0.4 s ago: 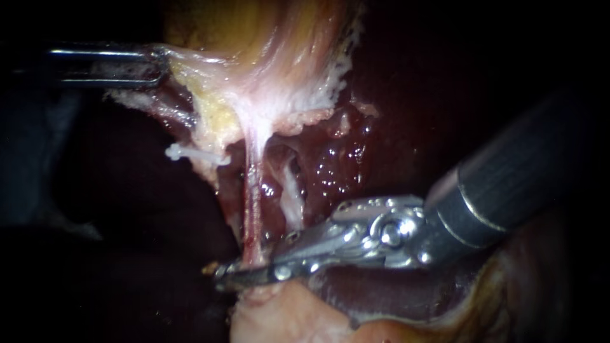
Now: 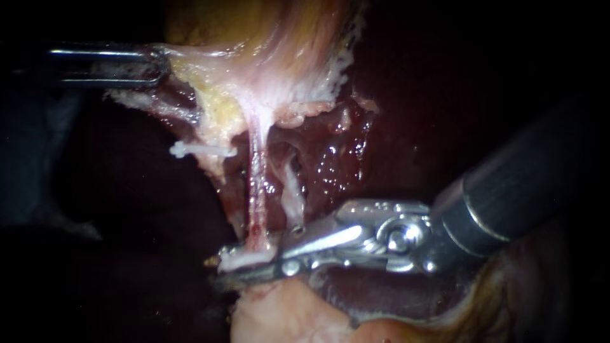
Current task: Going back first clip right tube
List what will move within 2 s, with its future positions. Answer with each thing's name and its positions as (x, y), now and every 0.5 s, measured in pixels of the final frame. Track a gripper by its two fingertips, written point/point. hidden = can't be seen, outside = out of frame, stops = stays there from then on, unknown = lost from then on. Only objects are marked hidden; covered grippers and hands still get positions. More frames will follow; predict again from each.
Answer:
white plastic clip: (248, 258) (256, 239) (259, 236) (262, 234) (264, 233)
right gripper: (223, 252)/(213, 283) (233, 227)/(219, 272) (298, 194)/(291, 249) (351, 169)/(347, 228) (371, 160)/(367, 219)

